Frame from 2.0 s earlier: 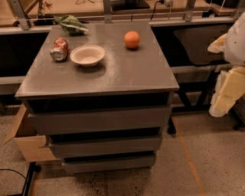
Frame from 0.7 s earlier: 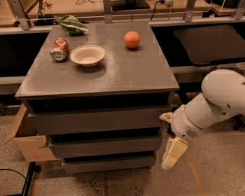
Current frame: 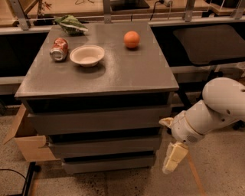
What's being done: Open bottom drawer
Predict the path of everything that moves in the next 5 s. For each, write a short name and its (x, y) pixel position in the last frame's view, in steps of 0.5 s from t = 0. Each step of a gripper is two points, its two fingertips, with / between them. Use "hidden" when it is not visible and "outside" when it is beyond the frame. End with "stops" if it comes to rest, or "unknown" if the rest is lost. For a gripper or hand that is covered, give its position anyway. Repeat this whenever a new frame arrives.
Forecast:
robot gripper: (160, 122)/(166, 171) (152, 133)/(159, 180) (146, 142)/(153, 187) (141, 149)/(147, 194) (136, 159)/(143, 194) (134, 165)/(141, 194) (132, 167)/(140, 194) (131, 163)/(138, 194) (130, 160)/(136, 194) stops

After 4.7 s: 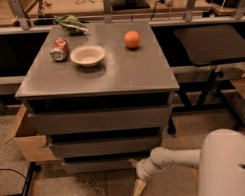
gray drawer: (109, 164) (109, 164) (109, 164) (109, 164) (109, 164) (109, 164) (109, 165) (109, 167) (109, 169) stops
robot gripper: (129, 160)/(136, 194) (128, 159)/(135, 193) (126, 157)/(133, 191) (124, 155)/(130, 187) (122, 154)/(127, 185) (121, 154)/(125, 182) (120, 157)/(122, 179) (120, 162)/(121, 176) (121, 167)/(121, 175) (121, 167)/(121, 175) (121, 169)/(122, 177)

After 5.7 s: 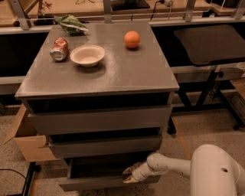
gray drawer: (109, 172) (109, 172) (109, 171) (109, 171) (109, 171) (109, 172) (110, 175) (110, 178) stops
robot gripper: (123, 173)/(124, 181) (123, 170)/(125, 187) (124, 162)/(129, 194) (124, 160)/(128, 194) (124, 163)/(127, 190) (126, 171)/(126, 186) (127, 179)/(127, 189) (129, 186)/(129, 194) (129, 189)/(130, 194) (129, 189)/(130, 194) (131, 185)/(132, 194)

